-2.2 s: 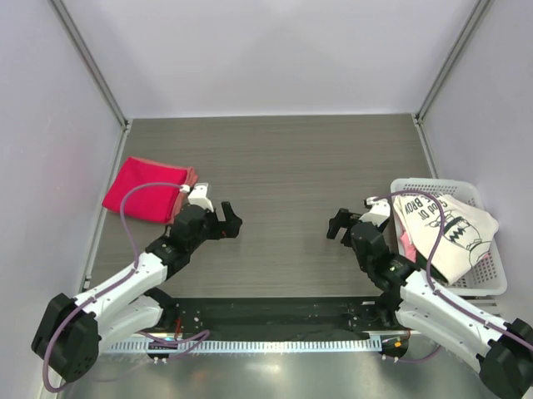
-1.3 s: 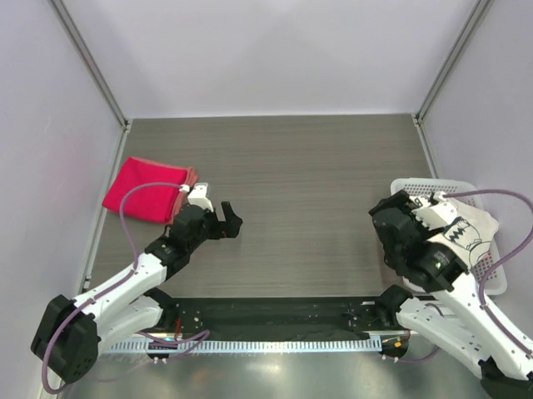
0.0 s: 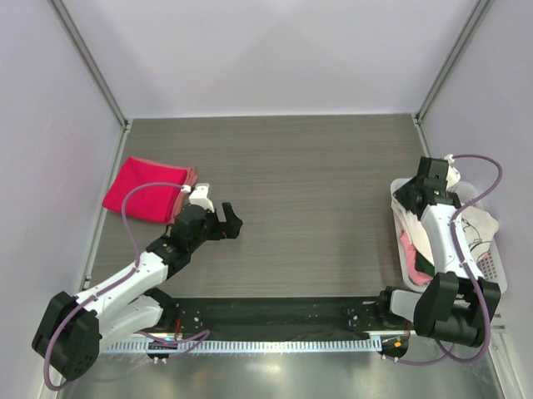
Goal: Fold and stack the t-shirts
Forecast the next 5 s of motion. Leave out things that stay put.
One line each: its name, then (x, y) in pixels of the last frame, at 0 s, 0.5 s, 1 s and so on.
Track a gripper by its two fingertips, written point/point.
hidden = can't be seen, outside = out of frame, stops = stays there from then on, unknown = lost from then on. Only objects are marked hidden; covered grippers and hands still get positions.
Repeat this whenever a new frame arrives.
cream t-shirt with green sleeves: (444, 234) (402, 206) (262, 208) (272, 191) (280, 209) stops
robot's left gripper: (215, 220)/(241, 221) (215, 221)/(241, 221) (215, 221)/(240, 221) (211, 220)/(237, 219) (210, 221)/(236, 220) (207, 223)/(233, 221) (189, 225)/(207, 216) (197, 233)/(208, 226) (188, 232)/(200, 223) (196, 241)/(200, 238) (196, 221)/(196, 221)
robot's right gripper: (399, 197)/(399, 198) (417, 133)/(417, 133) (230, 143)/(231, 143) (325, 146)/(358, 155) (304, 216)/(326, 216) (281, 221)/(295, 217) (311, 218)/(327, 216) (319, 213)/(337, 213) (321, 211)/(340, 211) (323, 210)/(342, 211) (327, 216)/(347, 220)

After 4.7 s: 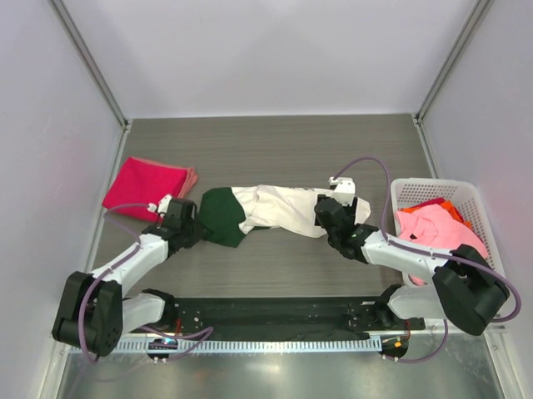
cream t-shirt with green sleeves: (281, 213) (279, 212) (277, 211) (256, 205) (269, 220) stops
robot's left gripper: (201, 235)/(201, 234) (192, 212)/(192, 212) (190, 211)/(191, 211) (179, 184)/(179, 184) (192, 215)/(192, 215) (205, 233)/(225, 225) (199, 237)/(224, 227) (211, 233)/(211, 233) (200, 244)/(200, 244) stops
robot's right gripper: (323, 210)/(343, 211) (332, 228)/(349, 232) (334, 243)/(341, 245) (358, 195)/(358, 195) (390, 216)/(390, 217) (389, 224)/(390, 225) (376, 222)/(376, 223) (370, 217)/(379, 222) (301, 218)/(314, 217) (248, 232)/(260, 228) (247, 231)/(257, 228)

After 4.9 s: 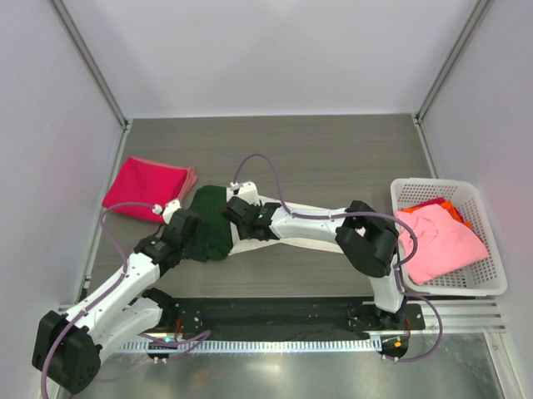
cream t-shirt with green sleeves: (271, 224) (268, 223) (269, 223) (291, 220) (291, 219) (287, 225) (285, 228) (285, 228) (285, 228) (285, 226) (277, 213)
robot's left gripper: (201, 244)/(201, 244) (201, 243)/(201, 243) (206, 246)/(207, 246) (211, 224)/(211, 223) (239, 209)/(239, 209) (249, 267)/(279, 266) (212, 239)/(229, 233) (235, 236)/(253, 238) (243, 234)/(249, 235) (244, 233)/(244, 233) (197, 177)/(197, 177)
robot's right gripper: (245, 231)/(257, 227) (261, 229)/(262, 228) (363, 215)/(364, 215) (400, 197)/(401, 198) (394, 194)/(395, 195) (392, 198)/(393, 199) (388, 201)/(389, 201) (384, 201)/(385, 202) (383, 202)/(384, 202) (381, 202)/(382, 203) (353, 179)/(354, 179)

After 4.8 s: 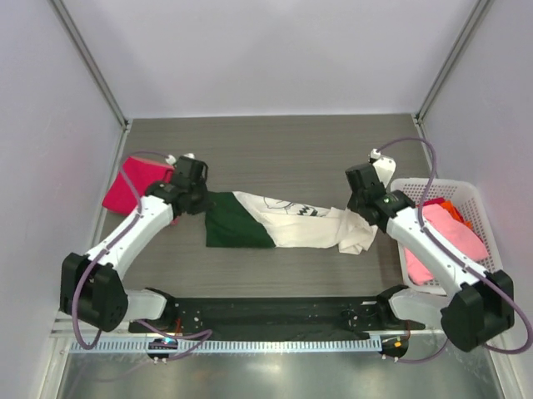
cream t-shirt with green sleeves: (286, 222) (258, 194) (239, 199) (248, 236) (261, 184) (233, 89) (254, 153) (268, 196) (268, 199) (268, 196) (268, 192)
robot's left gripper: (211, 207)/(211, 207) (155, 118)/(155, 118) (2, 148)/(2, 148) (148, 59)/(148, 58) (195, 61)/(196, 61) (101, 3)/(101, 3) (184, 179)/(184, 179) (189, 226)/(189, 226) (187, 221)/(187, 221) (188, 193)/(188, 193) (190, 167)/(190, 167)
robot's right gripper: (359, 202)/(360, 202) (357, 123)/(358, 123) (429, 165)/(430, 165) (386, 157)/(387, 157) (365, 139)/(366, 139) (393, 75)/(394, 76) (372, 179)/(373, 180) (371, 230)/(372, 231) (369, 236)/(369, 237) (374, 220)/(375, 221) (372, 213)/(373, 213)

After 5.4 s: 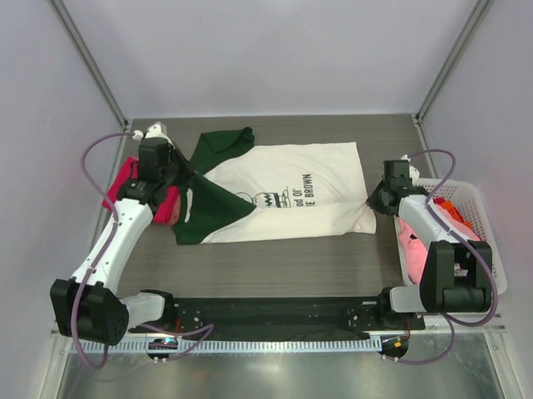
robot's left gripper: (194, 167)/(194, 167) (204, 155)/(204, 155) (221, 145)/(221, 145) (210, 139)/(229, 131) (182, 182)/(208, 167) (176, 235)/(193, 213) (178, 246)/(191, 223) (181, 250)/(191, 230) (188, 237)/(188, 236) (182, 236)/(182, 236) (180, 239)/(180, 239)
robot's right gripper: (371, 205)/(372, 206) (370, 205)/(370, 206) (370, 205)/(371, 205) (362, 194)/(375, 203) (361, 218)/(373, 228) (363, 221)/(371, 232) (363, 221)/(370, 231) (364, 221)/(371, 231) (360, 223)/(368, 234) (361, 228)/(369, 241) (369, 231)/(370, 232)

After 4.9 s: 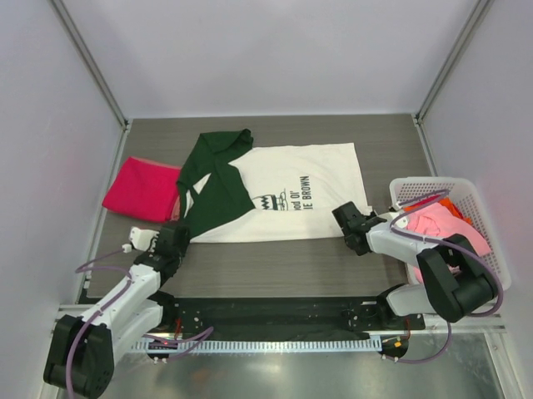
cream t-shirt with green sleeves: (267, 190) (267, 185) (264, 181) (267, 192) (279, 119) (281, 106) (284, 154) (277, 152) (273, 168) (277, 168) (279, 96)
robot's left gripper: (180, 239)/(180, 239) (179, 225)/(179, 225) (165, 194)/(165, 194) (168, 201)/(168, 201) (169, 88)/(169, 88) (180, 76)/(180, 76) (184, 147)/(184, 147) (166, 124)/(166, 124) (102, 108)/(102, 108) (160, 103)/(160, 103) (151, 24)/(151, 24)
robot's right gripper: (368, 231)/(368, 232) (373, 219)/(373, 219) (381, 183)/(382, 184) (383, 189)/(384, 189) (399, 85)/(400, 85) (398, 81)/(398, 81) (383, 159)/(384, 160) (397, 140)/(397, 141) (452, 108)/(452, 108) (414, 110)/(414, 110) (423, 50)/(423, 50)

